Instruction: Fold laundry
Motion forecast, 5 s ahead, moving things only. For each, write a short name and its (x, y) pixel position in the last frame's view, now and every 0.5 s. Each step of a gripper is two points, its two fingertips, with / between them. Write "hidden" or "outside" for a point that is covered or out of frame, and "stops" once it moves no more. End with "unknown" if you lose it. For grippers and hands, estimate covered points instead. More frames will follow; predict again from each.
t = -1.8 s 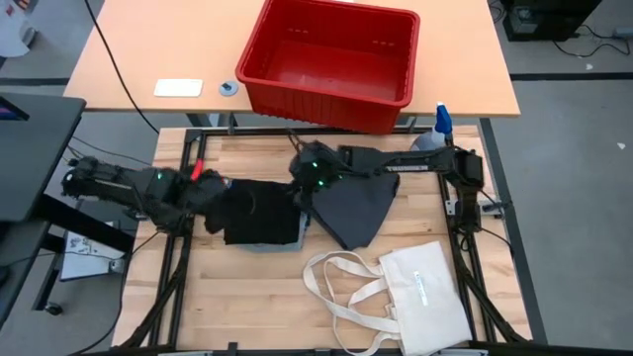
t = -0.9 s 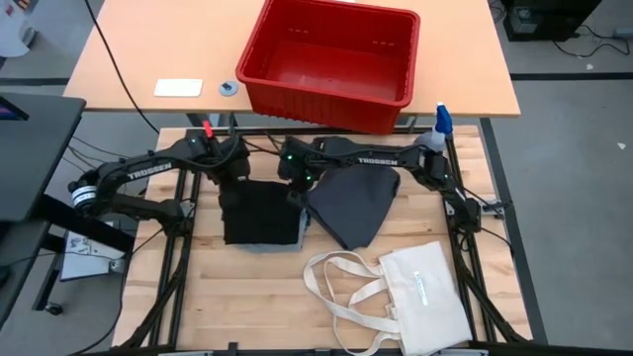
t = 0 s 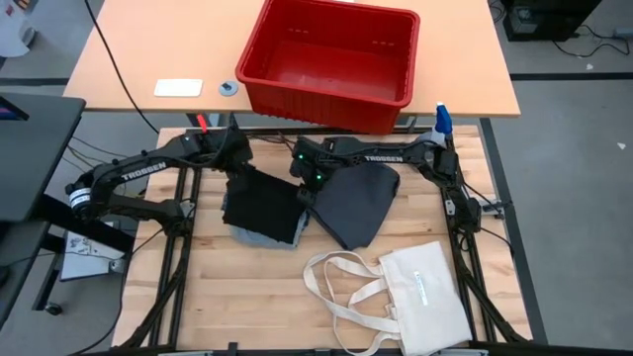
black folded garment: (264, 205) (264, 205) (273, 205) (281, 206) (285, 206) (285, 202) (293, 183) (313, 178) (336, 177) (358, 175) (371, 185)
light grey garment: (267, 214) (267, 214) (274, 214) (281, 214) (284, 215) stops
blue plaid garment: (264, 201) (264, 201) (271, 201) (277, 202) (280, 202) (282, 200) stops
slate navy folded garment: (353, 199) (353, 199) (358, 198) (364, 198) (366, 198) (369, 198) (370, 198) (370, 198) (370, 198) (370, 198) (377, 205)
robot's left gripper: (242, 161)/(243, 164) (221, 189)/(232, 200) (234, 204)/(249, 206) (259, 202)/(265, 200) (261, 203)/(271, 202) (272, 199)/(274, 199) (274, 171)/(274, 172) (328, 152)/(329, 153) (368, 136)/(370, 136) (360, 174)/(361, 172) (375, 196)/(379, 194)
robot's right gripper: (298, 200)/(300, 198) (292, 190)/(295, 185) (283, 195)/(286, 188) (285, 198)/(287, 192) (281, 199)/(283, 191) (294, 191)/(297, 183) (335, 179)/(338, 171) (377, 165)/(382, 159) (389, 160)/(395, 154) stops

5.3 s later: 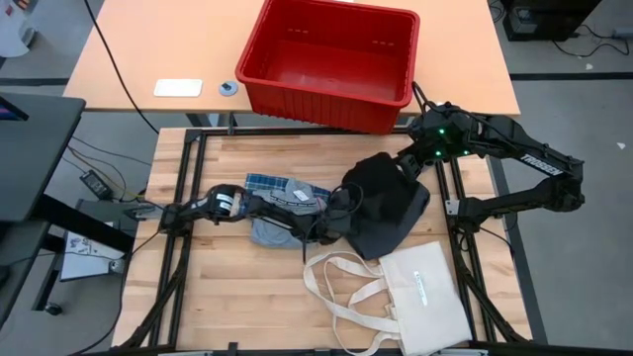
light grey garment: (289, 214) (289, 214) (289, 214) (289, 214) (289, 214) (287, 212) (285, 208) (284, 202) stops
robot's left gripper: (377, 195)/(384, 194) (351, 223)/(363, 225) (295, 209)/(306, 216) (276, 234)/(279, 244) (287, 230)/(283, 253) (281, 224)/(273, 246) (272, 222)/(270, 229) (271, 210)/(271, 211) (269, 203)/(270, 204) (270, 203)/(270, 204) (271, 208)/(271, 209)
robot's right gripper: (391, 162)/(397, 156) (390, 165)/(395, 158) (380, 171)/(384, 164) (340, 210)/(342, 202) (338, 209)/(341, 202) (338, 215)/(340, 209) (335, 214)/(338, 208) (325, 210)/(330, 205) (298, 219)/(308, 223) (302, 208)/(308, 227) (301, 229)/(308, 215)

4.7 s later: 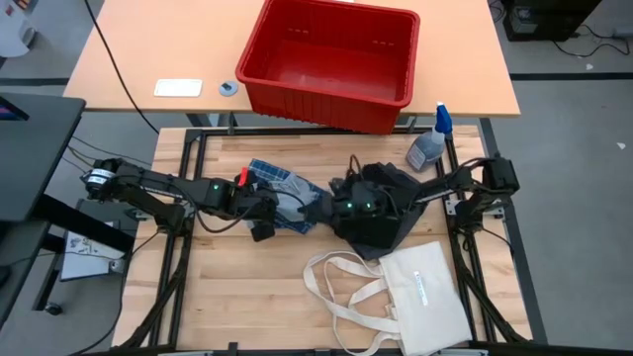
light grey garment: (283, 200) (282, 202) (280, 203) (281, 209) (283, 215) (286, 220) (291, 220) (297, 220) (305, 216) (330, 205) (355, 197)
robot's left gripper: (271, 203)/(271, 204) (271, 211)/(271, 211) (271, 211)/(271, 211) (268, 210)/(268, 210) (258, 218)/(258, 220) (269, 220)/(279, 238) (282, 218)/(300, 235) (285, 224)/(300, 242) (292, 220)/(307, 236) (319, 224)/(320, 225) (347, 201)/(347, 202)
robot's right gripper: (298, 212)/(304, 219) (306, 227)/(310, 203) (298, 229)/(297, 202) (288, 225)/(289, 200) (289, 212)/(289, 209) (307, 204)/(307, 202) (307, 206)/(306, 204) (317, 211)/(317, 208) (324, 209)/(324, 206) (338, 203)/(338, 200) (376, 180)/(375, 176)

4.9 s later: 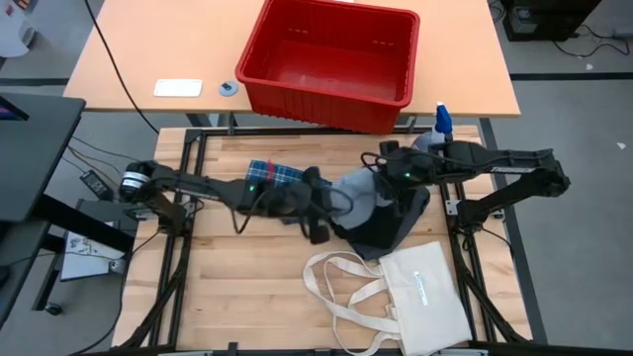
light grey garment: (356, 198) (352, 192) (349, 186) (350, 183) (355, 189) (364, 203) (373, 210) (376, 210) (380, 213) (393, 222) (393, 222)
robot's left gripper: (343, 205)/(344, 206) (343, 205)/(343, 206) (341, 200)/(341, 201) (342, 195)/(342, 196) (344, 193)/(344, 194) (358, 221)/(358, 221) (374, 227)/(374, 227) (384, 226)/(384, 229) (391, 225)/(390, 246) (374, 223)/(373, 243) (362, 235)/(365, 249)
robot's right gripper: (371, 184)/(370, 181) (361, 172)/(360, 168) (359, 168)/(356, 159) (370, 161)/(365, 148) (372, 162)/(366, 145) (396, 176)/(391, 160) (417, 180)/(415, 162) (417, 179)/(421, 162) (414, 189)/(419, 172) (409, 215)/(413, 199) (419, 228)/(427, 217)

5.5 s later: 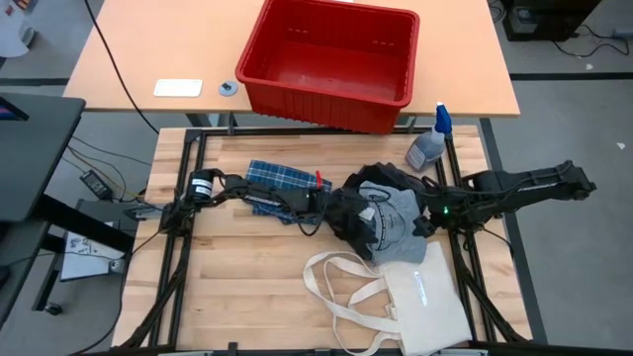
light grey garment: (393, 222) (393, 222) (393, 222) (393, 222) (389, 222) (377, 218) (369, 216) stops
robot's left gripper: (370, 234)/(378, 242) (361, 237)/(377, 243) (369, 232)/(384, 237) (372, 231)/(386, 235) (379, 232)/(380, 233) (346, 211)/(346, 211) (352, 201)/(357, 208) (306, 182)/(311, 194) (276, 158)/(282, 167) (271, 159)/(275, 174) (268, 182)/(269, 183)
robot's right gripper: (413, 236)/(424, 230) (413, 236)/(424, 230) (411, 234)/(421, 227) (411, 233)/(422, 226) (410, 234)/(421, 226) (403, 236)/(412, 229) (405, 234)/(415, 226) (392, 215)/(401, 206) (340, 170)/(348, 158) (313, 172)/(319, 162) (317, 168)/(322, 158)

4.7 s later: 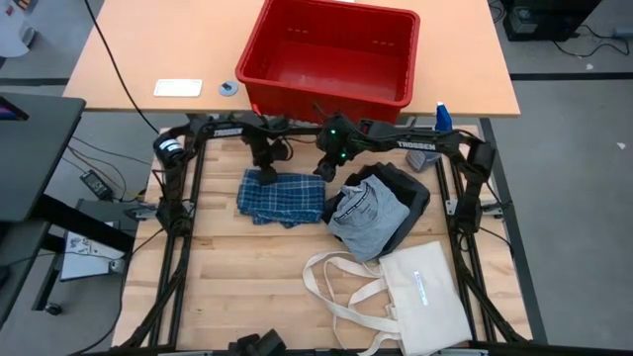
blue plaid garment: (282, 198) (282, 200) (284, 196) (286, 194) (314, 197) (356, 225) (386, 237) (389, 231) (379, 218) (373, 212) (373, 209)
robot's left gripper: (268, 172)/(270, 183) (268, 177)/(268, 177) (274, 183)/(274, 183) (271, 181)/(271, 182) (286, 171)/(286, 171) (347, 225)/(347, 225) (366, 240)/(366, 241) (376, 224)/(376, 224) (353, 204)/(353, 205) (342, 202)/(343, 204) (334, 198)/(341, 208)
robot's right gripper: (313, 174)/(319, 164) (323, 166)/(329, 155) (307, 186)/(308, 169) (306, 187)/(307, 185) (326, 176)/(326, 175) (381, 214)/(381, 213) (414, 234)/(413, 233) (409, 203)/(409, 202) (391, 181)/(392, 179) (386, 183)/(385, 176) (394, 154)/(401, 137)

